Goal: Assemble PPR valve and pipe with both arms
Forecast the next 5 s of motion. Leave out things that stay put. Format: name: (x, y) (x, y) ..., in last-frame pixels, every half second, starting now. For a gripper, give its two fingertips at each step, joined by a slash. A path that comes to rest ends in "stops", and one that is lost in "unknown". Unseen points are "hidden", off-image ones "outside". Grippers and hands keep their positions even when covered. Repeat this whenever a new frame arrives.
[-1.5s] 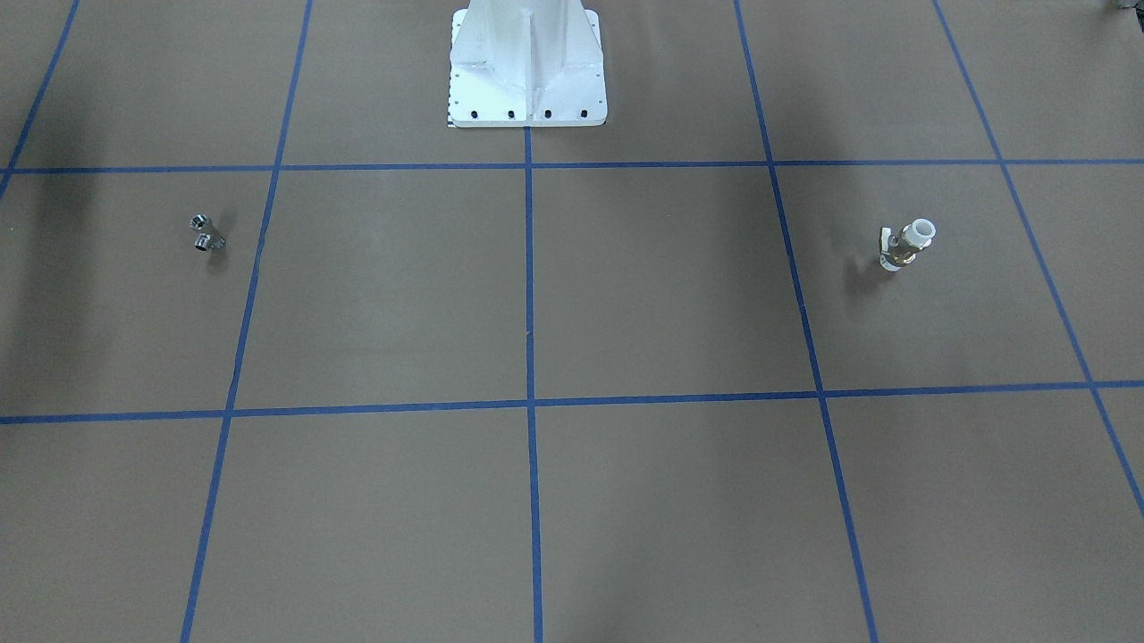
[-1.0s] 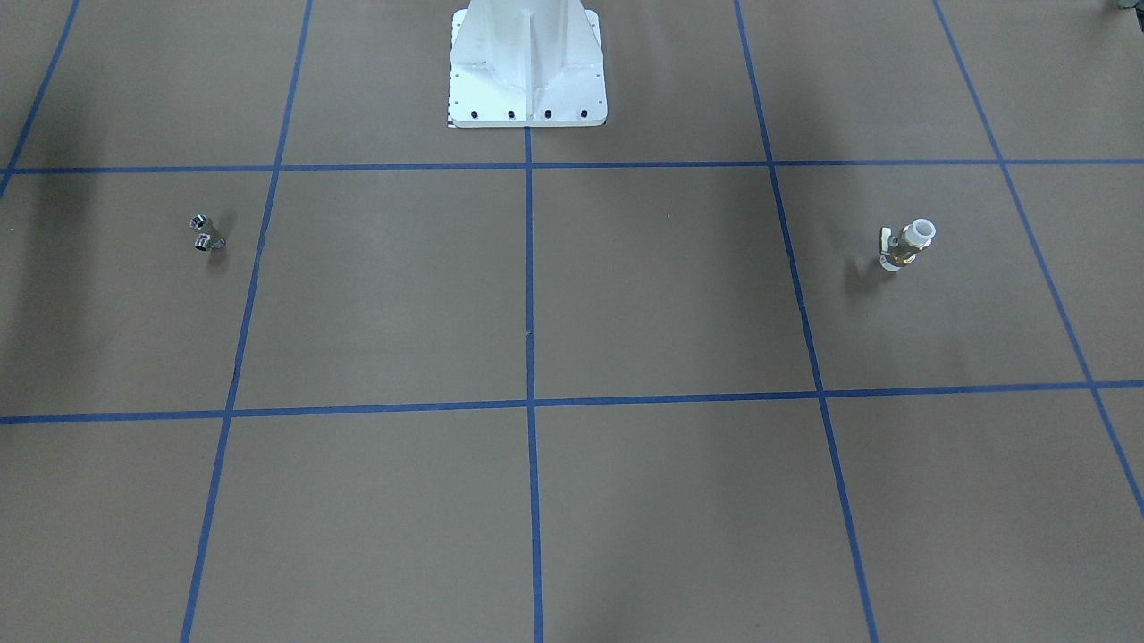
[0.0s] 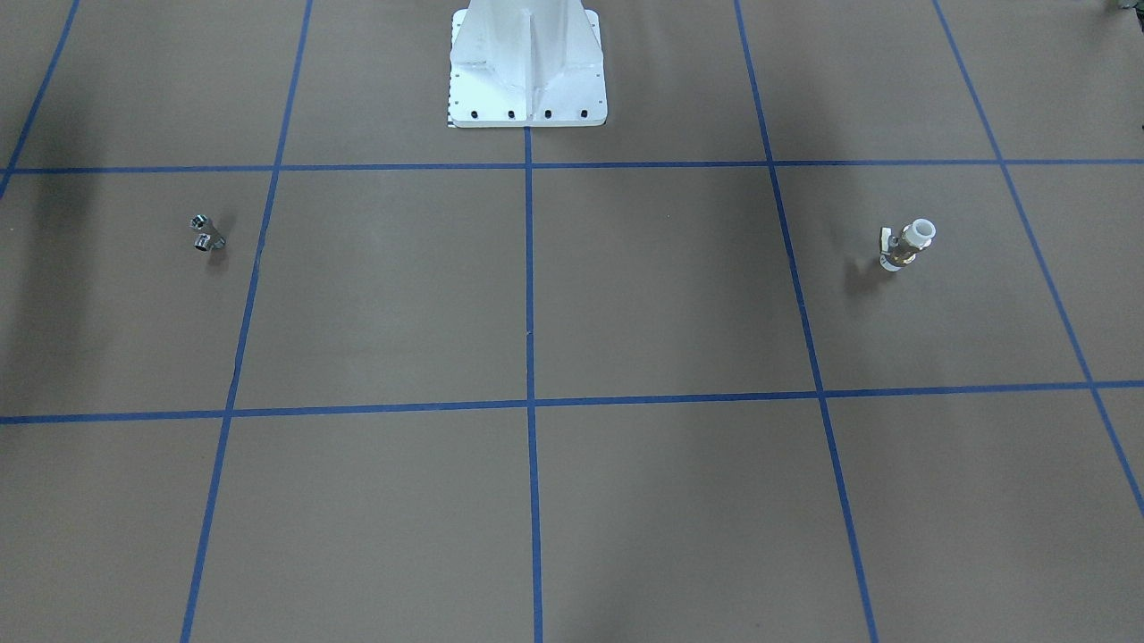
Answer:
white PPR valve with brass body: (904, 245) (904, 245) (904, 245) (904, 245) (904, 245) (904, 245) (897, 242) (887, 239) (869, 238) (759, 272) (650, 305)
robot's left gripper: outside (1088, 187)/(1024, 178) (1005, 215)/(942, 207) (960, 237)/(900, 228) (943, 240)/(895, 234) (935, 239)/(900, 235) (935, 237)/(903, 233) (923, 231)/(901, 228) (900, 226)/(878, 223) (814, 237)/(789, 235) (676, 279)/(650, 278)

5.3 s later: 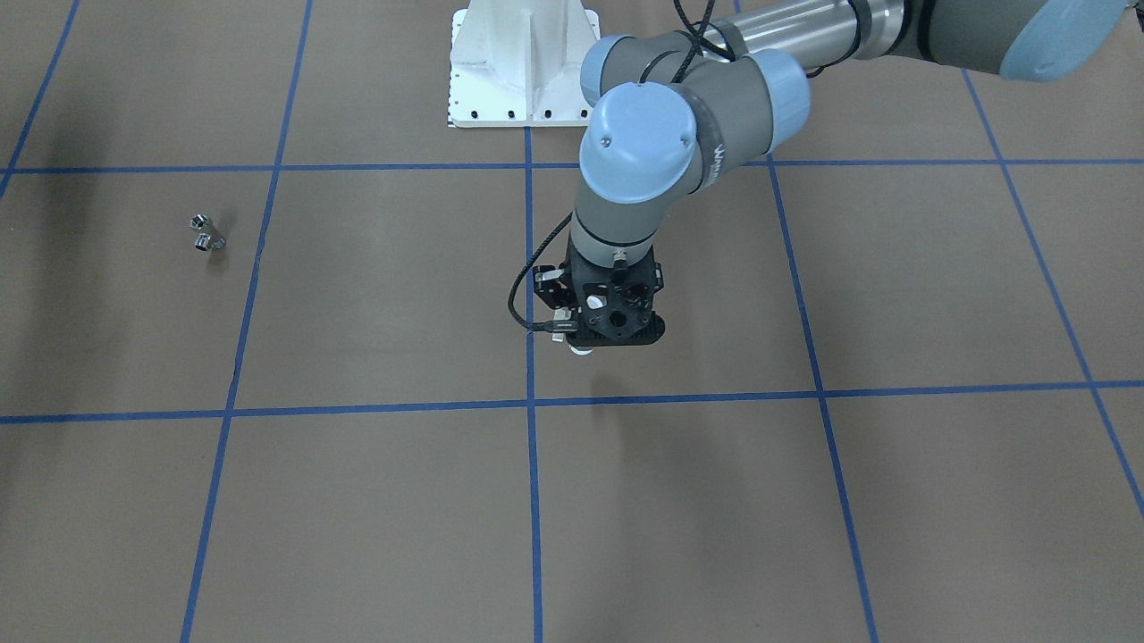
white PPR valve with brass body: (579, 330) hidden hidden hidden hidden hidden hidden (524, 364) stops
robot's left gripper: (608, 310)/(580, 310) (550, 339)/(522, 341) (544, 351)/(517, 353) (544, 352)/(517, 354) (545, 353)/(519, 354) (546, 353)/(519, 354) (552, 351)/(505, 353) (566, 344)/(495, 345) (660, 280)/(591, 276) (703, 253)/(634, 249) (711, 251)/(641, 248)
robot's right gripper: outside outside outside outside outside outside outside outside (93, 239)/(28, 244) (181, 219)/(121, 220) (216, 210)/(158, 210)

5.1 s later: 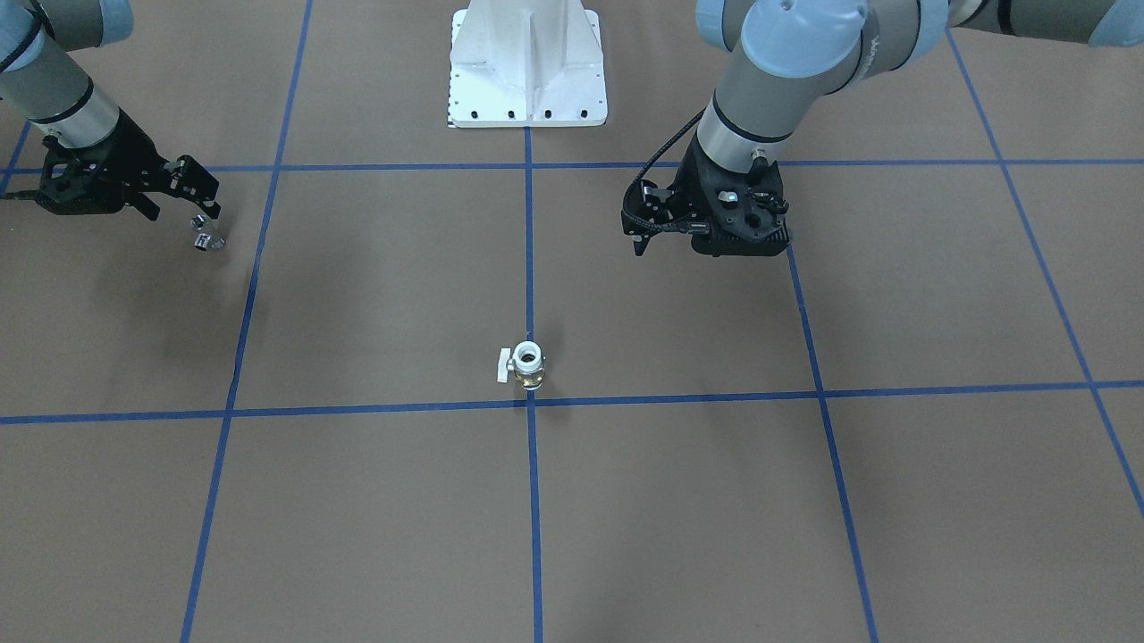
small chrome pipe fitting: (207, 232) (207, 232) (211, 233) (252, 246) (293, 259) (337, 274) (408, 301) (479, 329) (526, 347) stops
robot's left gripper: (711, 251)/(642, 248) (715, 252)/(645, 249) (715, 251)/(645, 248) (715, 251)/(645, 248) (721, 251)/(651, 248) (777, 243)/(708, 232) (823, 248)/(754, 235) (859, 250)/(790, 237) (876, 253)/(806, 239) stops
robot's right gripper: (218, 209)/(161, 210) (223, 219)/(168, 218) (231, 225)/(182, 223) (221, 228)/(198, 227) (231, 227)/(214, 227) (349, 270)/(330, 265) (459, 298)/(440, 292) (524, 323)/(504, 315) (543, 349)/(525, 341) stops

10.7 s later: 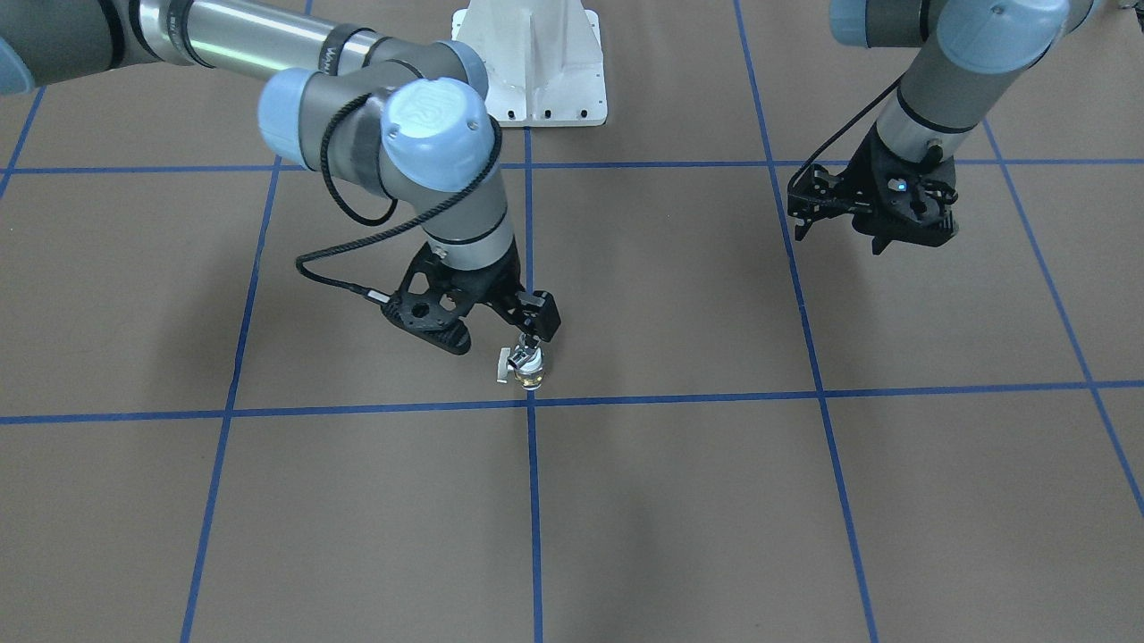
robot's left gripper: (872, 249)/(801, 235) (897, 225)/(826, 210) (1016, 210)/(940, 191) (1095, 202)/(1016, 182) (1126, 198)/(1045, 179) (1142, 191)/(1063, 174) outside/(1116, 182) outside outside stops
robot's right gripper: (538, 343)/(477, 314) (399, 300)/(335, 282) (222, 282)/(152, 273) (21, 243)/outside outside outside outside outside outside stops

